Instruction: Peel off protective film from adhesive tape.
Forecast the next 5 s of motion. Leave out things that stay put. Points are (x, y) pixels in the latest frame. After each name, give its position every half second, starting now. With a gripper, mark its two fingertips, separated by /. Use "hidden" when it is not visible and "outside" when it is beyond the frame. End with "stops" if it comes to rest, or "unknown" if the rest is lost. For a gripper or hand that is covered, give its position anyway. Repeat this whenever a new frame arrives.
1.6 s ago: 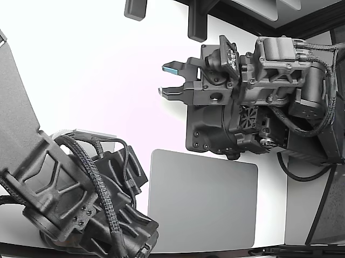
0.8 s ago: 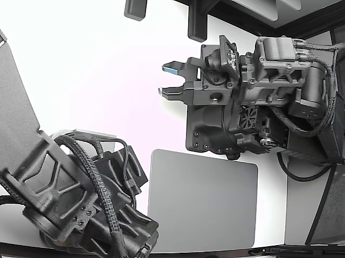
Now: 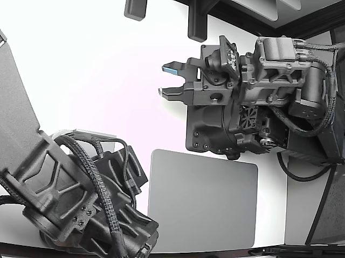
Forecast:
right gripper: (162, 68)/(160, 91) (162, 75)/(161, 91) (159, 83)/(159, 91) (150, 94)/(151, 97) (139, 108)/(142, 111) (133, 115)/(136, 119) (128, 121)/(131, 123) (124, 125)/(127, 128) (121, 128)/(124, 131) stops

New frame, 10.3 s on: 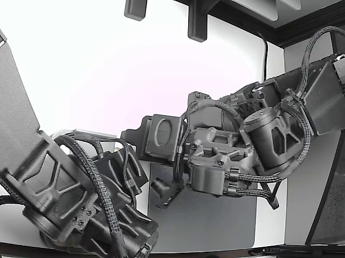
right gripper: (121, 136)/(124, 139) (120, 138)/(123, 141) (120, 139)/(123, 142) (121, 140)/(124, 143) (123, 140)/(125, 142) (122, 139)/(125, 142) (123, 137)/(126, 141) (138, 118)/(140, 125) (162, 95)/(162, 110) (174, 80)/(173, 104) (169, 73)/(166, 96)

